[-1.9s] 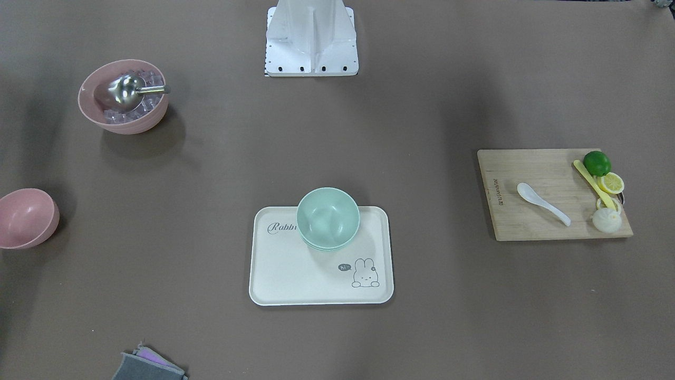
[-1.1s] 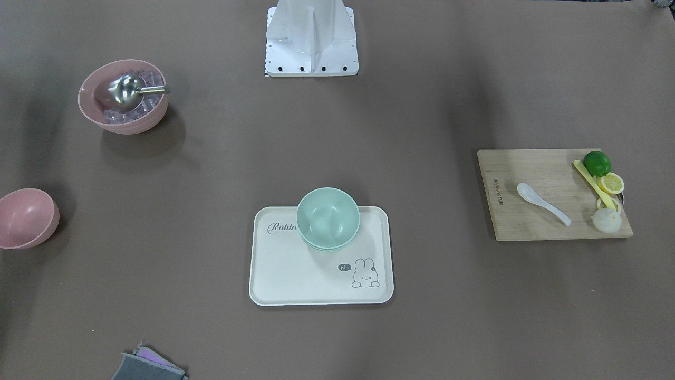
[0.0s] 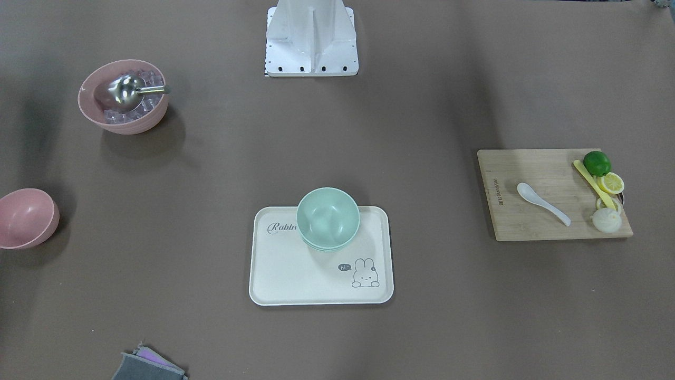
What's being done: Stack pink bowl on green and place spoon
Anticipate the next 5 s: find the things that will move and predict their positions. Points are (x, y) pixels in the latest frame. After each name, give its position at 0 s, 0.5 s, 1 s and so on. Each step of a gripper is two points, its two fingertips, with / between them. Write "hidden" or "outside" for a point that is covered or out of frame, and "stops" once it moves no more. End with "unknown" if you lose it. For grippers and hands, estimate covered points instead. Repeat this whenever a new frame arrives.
small pink bowl: (24, 218) (24, 218) (26, 219) (30, 219) (34, 220) (100, 216) (175, 199) (250, 179) (304, 165) (310, 167) (316, 170)
robot's left gripper: outside outside/(661, 118) outside/(657, 121) outside/(653, 124) outside/(645, 128) (642, 151)/(608, 153) (608, 188)/(580, 200) (570, 193)/(547, 206) (554, 198)/(536, 208) (549, 202)/(538, 209) (544, 205)/(541, 207)
robot's right gripper: outside outside (4, 209)/outside (12, 218)/outside (8, 221)/(4, 221) (70, 218)/(68, 218) (172, 202)/(170, 202) (254, 176)/(252, 176) (280, 170)/(278, 170) (289, 172)/(287, 172) (291, 174)/(289, 174)

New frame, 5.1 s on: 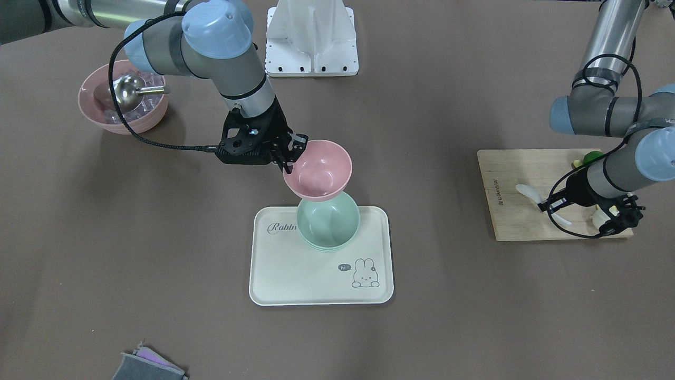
small pink bowl: (317, 170) (327, 188) (330, 201) (329, 207) (328, 212) stops
white ceramic spoon: (540, 202) (532, 205) (510, 206) (455, 207) (400, 208) (356, 210) (340, 214) (341, 223) stops
robot's left gripper: (543, 206)/(541, 207) (534, 210)/(533, 211) (534, 208)/(532, 209) (519, 206)/(517, 207) (431, 205)/(429, 206) (358, 215)/(356, 216) (348, 216)/(345, 218) (380, 199)/(353, 211) (498, 168)/(466, 174) (635, 148)/(594, 142) outside/(647, 130)
robot's right gripper: (291, 175)/(289, 174) (298, 189)/(296, 189) (303, 207)/(301, 207) (306, 212)/(292, 211) (244, 207)/(205, 203) (144, 208)/(105, 208) (123, 210)/(84, 209) (108, 212)/(68, 211) (35, 212)/outside outside outside

